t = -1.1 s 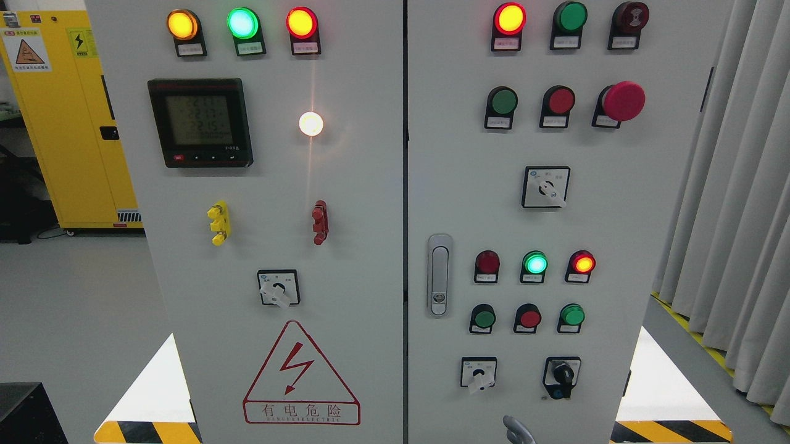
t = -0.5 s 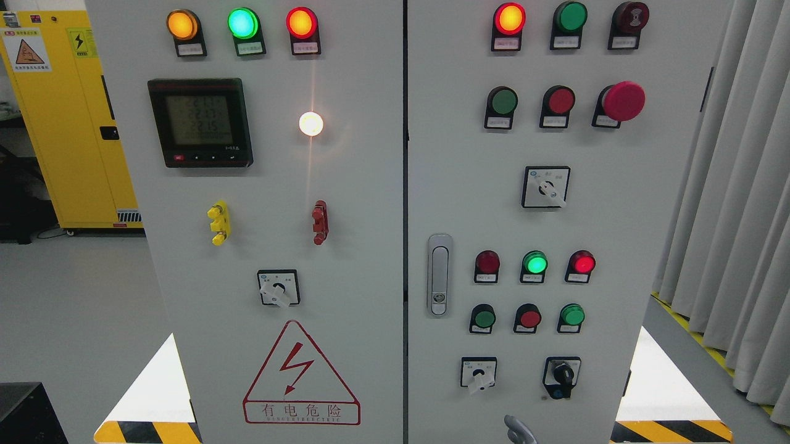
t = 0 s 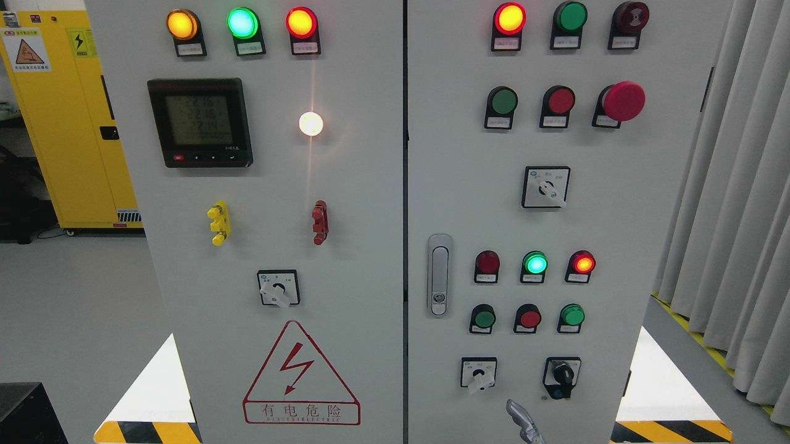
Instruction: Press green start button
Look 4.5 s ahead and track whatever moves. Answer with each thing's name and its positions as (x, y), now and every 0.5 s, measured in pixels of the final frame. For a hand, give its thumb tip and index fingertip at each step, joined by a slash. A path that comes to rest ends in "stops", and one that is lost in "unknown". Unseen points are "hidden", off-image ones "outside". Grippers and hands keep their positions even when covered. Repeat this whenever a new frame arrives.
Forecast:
silver robot hand: (496, 443)/(510, 402) (480, 430)/(490, 364) (483, 408)/(486, 341) (491, 392)/(485, 329) (491, 383)/(482, 323) (490, 378)/(481, 321) (492, 376)/(484, 320) (496, 375)/(491, 318) (496, 377)/(498, 317) (497, 398)/(515, 331)

